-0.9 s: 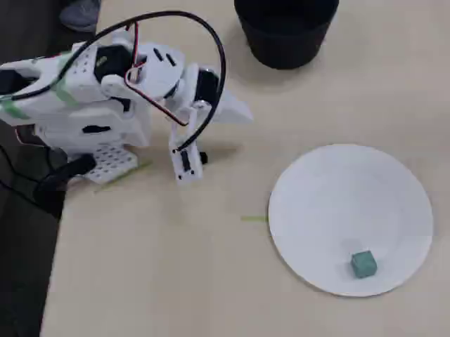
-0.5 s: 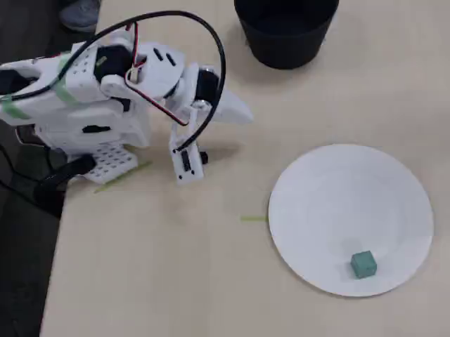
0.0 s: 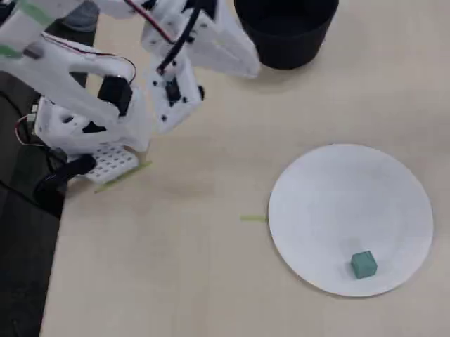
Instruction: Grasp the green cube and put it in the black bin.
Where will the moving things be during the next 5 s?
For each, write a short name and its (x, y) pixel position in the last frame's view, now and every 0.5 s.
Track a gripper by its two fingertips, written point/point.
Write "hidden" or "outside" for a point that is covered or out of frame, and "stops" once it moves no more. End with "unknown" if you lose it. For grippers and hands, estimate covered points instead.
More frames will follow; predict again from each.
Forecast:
green cube: (364, 264) (364, 264) (364, 264) (364, 264) (364, 264) (363, 264) (365, 252) (374, 223) (355, 58) hidden hidden
white robot gripper: (253, 77)/(259, 72) (299, 194)/(307, 190) (330, 233)/(347, 227) (336, 244)/(368, 229) (347, 261)/(384, 251) (351, 269)/(384, 260) (355, 257)/(379, 250) (364, 229)/(388, 221) (347, 65)/(371, 55) outside outside

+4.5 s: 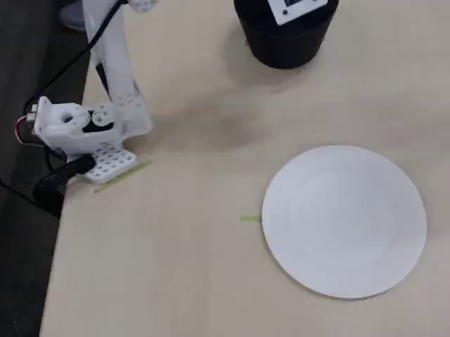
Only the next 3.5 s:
white robot gripper: outside outside outside (226, 71)/(229, 67) (223, 99)/(227, 95) (220, 116)/(224, 112) stops

